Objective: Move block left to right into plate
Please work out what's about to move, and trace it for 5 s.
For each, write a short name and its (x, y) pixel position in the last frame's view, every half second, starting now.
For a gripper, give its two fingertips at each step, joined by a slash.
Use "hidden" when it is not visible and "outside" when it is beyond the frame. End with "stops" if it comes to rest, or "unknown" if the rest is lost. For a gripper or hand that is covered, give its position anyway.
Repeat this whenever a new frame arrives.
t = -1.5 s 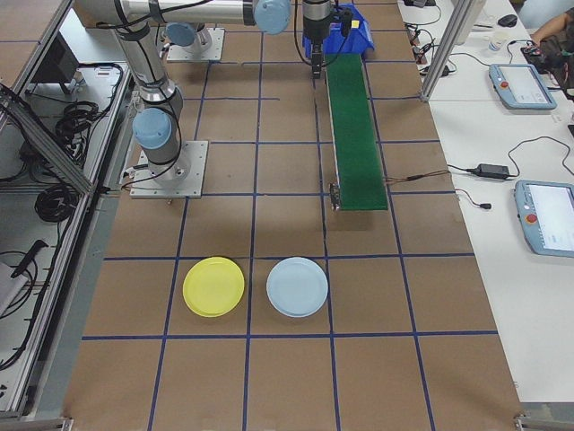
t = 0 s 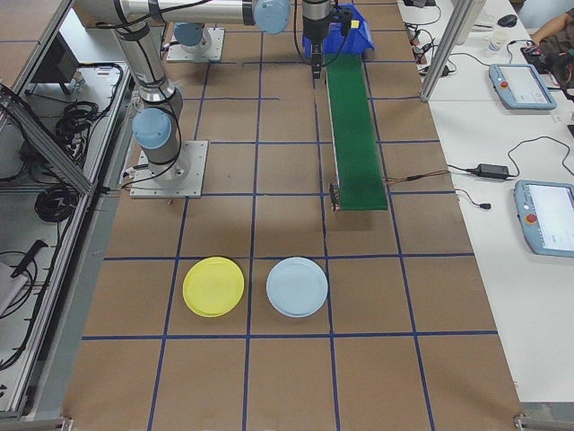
yellow block: (352, 25) (352, 25) (352, 25) hidden hidden hidden (351, 13) (350, 24) (341, 51) (340, 62) (340, 67)
robot's left gripper: outside (356, 4)/(348, 15) (362, 17)/(353, 28) (364, 20)/(355, 32) (360, 30)/(355, 36) (361, 25)/(356, 31) (357, 4)/(353, 10) (356, 22)/(353, 29) (350, 49)/(345, 62) (351, 45)/(346, 59) (352, 27)/(347, 39)

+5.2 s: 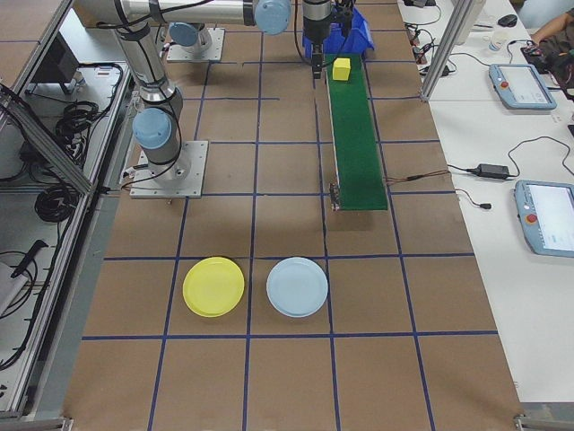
yellow block: (341, 69) (342, 75) (343, 80) (344, 85) (345, 91) (346, 97) (346, 103) (347, 109) (348, 115) (349, 121) (350, 128)
purple block: hidden hidden hidden hidden hidden hidden hidden (349, 28) (344, 51) (343, 56) (344, 61)
robot's left gripper: (352, 17)/(344, 28) (350, 9)/(336, 17) (349, 15)/(330, 16) (344, 19)/(325, 15) (334, 29)/(319, 25) (333, 30)/(325, 28) (345, 19)/(337, 19) (355, 29)/(346, 30) (353, 54)/(338, 53) (355, 54)/(335, 53) (352, 29)/(330, 31)

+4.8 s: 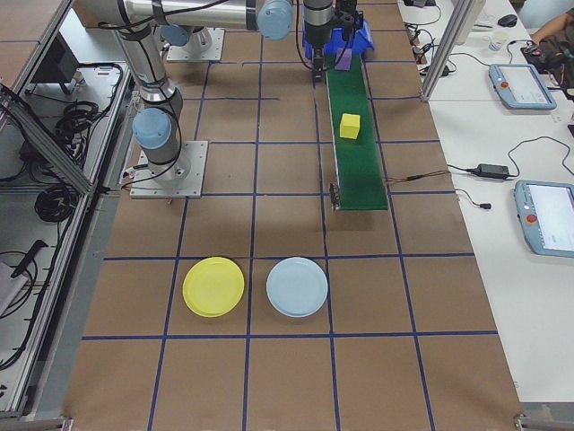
yellow block: (350, 126) (350, 133) (351, 139) (352, 147) (352, 157) (352, 167) (346, 184) (313, 226) (265, 257) (225, 282) (223, 286)
purple block: (343, 59) (344, 63) (345, 68) (346, 72) (347, 78) (348, 83) (349, 89) (349, 96) (350, 102) (351, 109) (352, 115)
robot's left gripper: (355, 39)/(334, 40) (340, 5)/(319, 10) outside outside outside outside outside outside outside outside outside
robot's right gripper: (319, 62)/(319, 81) (335, 89)/(338, 109) (357, 122)/(358, 143) (364, 133)/(363, 155) (362, 143)/(361, 155) (360, 157)/(360, 159) (354, 182)/(355, 184) (310, 234)/(310, 237) (255, 268)/(255, 271) (226, 277)/(225, 283) (224, 264)/(219, 295)

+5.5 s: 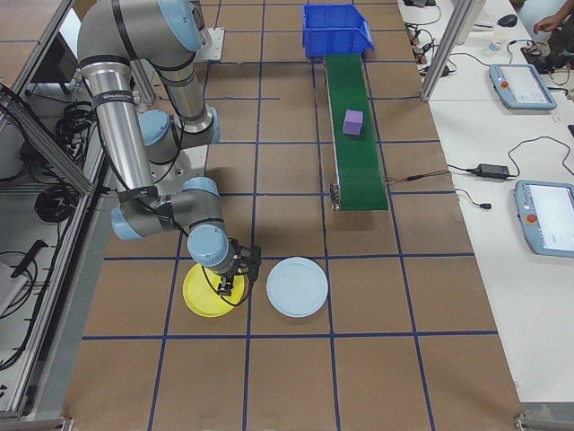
purple block: (352, 122) (353, 129) (354, 136) (356, 144) (357, 153) (357, 158) (357, 164) (349, 181) (328, 217) (311, 248) (301, 271)
robot's right gripper: (236, 257)/(231, 287) (290, 206)/(289, 233) (327, 151)/(325, 176) (350, 135)/(346, 160) (363, 135)/(359, 160) (364, 149)/(362, 160) (362, 158)/(362, 167) (356, 170)/(359, 178) (334, 213)/(338, 222) (310, 246)/(313, 257) (302, 254)/(309, 280)

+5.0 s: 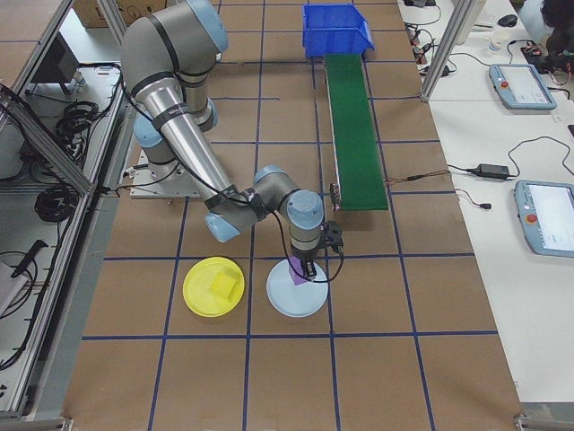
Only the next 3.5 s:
purple block: (300, 270) (302, 276) (304, 281) stops
robot's right gripper: (302, 254)/(309, 280) (301, 255)/(308, 282) (306, 226)/(308, 252) (321, 160)/(326, 182) (327, 103)/(332, 121) (320, 69)/(322, 85) (318, 65)/(320, 82) (320, 63)/(322, 81)

